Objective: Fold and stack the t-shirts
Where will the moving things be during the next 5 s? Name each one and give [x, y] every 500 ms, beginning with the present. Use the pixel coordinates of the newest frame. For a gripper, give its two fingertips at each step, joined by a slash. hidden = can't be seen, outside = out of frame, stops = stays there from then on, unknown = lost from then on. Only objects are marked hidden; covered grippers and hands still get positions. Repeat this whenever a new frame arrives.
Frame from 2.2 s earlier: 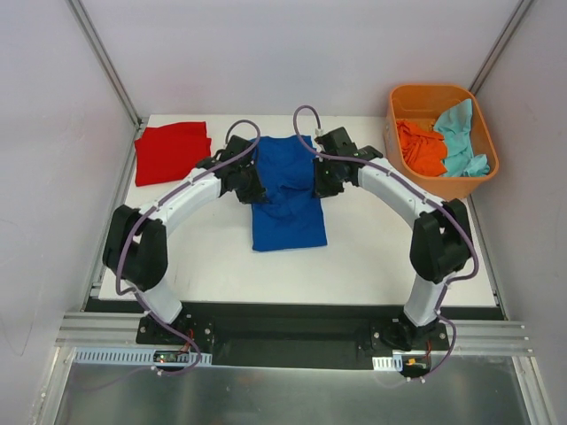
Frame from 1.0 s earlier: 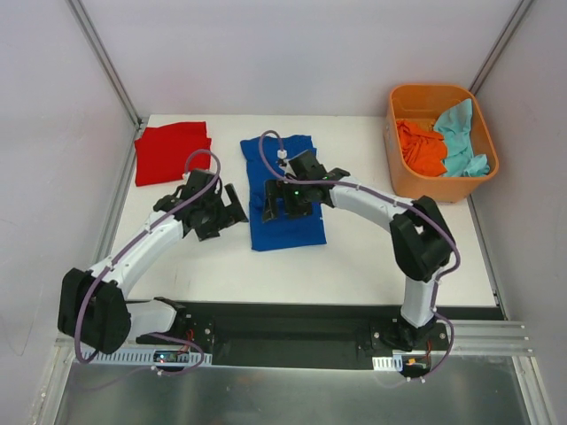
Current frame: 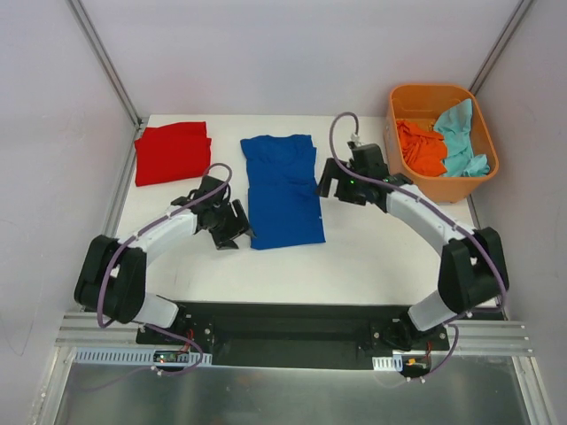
blue printed t-shirt: [283, 191] [283, 191] [282, 202] [288, 213] [290, 210] [291, 200] [290, 194] [290, 195] [290, 196] [289, 201] [288, 202]
robot's left gripper: [239, 245]/[255, 235] [257, 249]/[262, 246] [260, 251]/[261, 251] [259, 253]/[260, 252] [254, 193]/[255, 193] [257, 173]/[257, 172] [255, 173]/[258, 171] [244, 177]/[268, 163] [268, 214]/[292, 201] [262, 225]/[286, 211] [237, 214]/[261, 198]
robot's right gripper: [314, 193]/[340, 198] [315, 233]/[331, 238] [319, 244]/[319, 244] [335, 254]/[335, 254] [328, 192]/[329, 192] [326, 172]/[327, 172] [320, 168]/[324, 169] [314, 165]/[338, 173] [299, 190]/[321, 198] [301, 202]/[324, 210] [329, 195]/[356, 198]

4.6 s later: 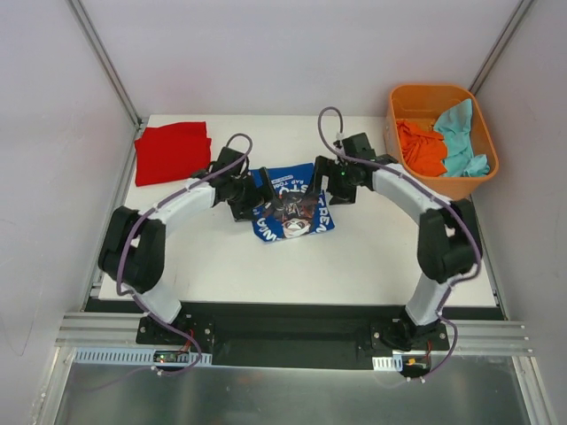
blue printed t-shirt: [289, 202] [288, 202] [283, 199] [262, 185] [207, 150] [196, 137] [197, 127] [196, 119] [183, 130] [172, 143] [167, 143]
robot's left gripper: [258, 218]/[282, 204] [239, 216]/[263, 201] [258, 209]/[271, 203] [244, 181]/[245, 181] [193, 132]/[194, 133] [177, 113]/[179, 113] [180, 112]/[182, 112] [175, 100]/[176, 100] [160, 115]/[161, 115] [136, 126]/[165, 128] [150, 126]/[181, 125]
robot's right gripper: [306, 195]/[329, 202] [335, 209]/[363, 212] [354, 215]/[384, 216] [361, 215]/[392, 217] [365, 216]/[397, 217] [364, 217]/[396, 218] [365, 216]/[396, 218] [365, 216]/[397, 218] [365, 218]/[396, 219] [366, 211]/[398, 213] [371, 210]/[404, 213]

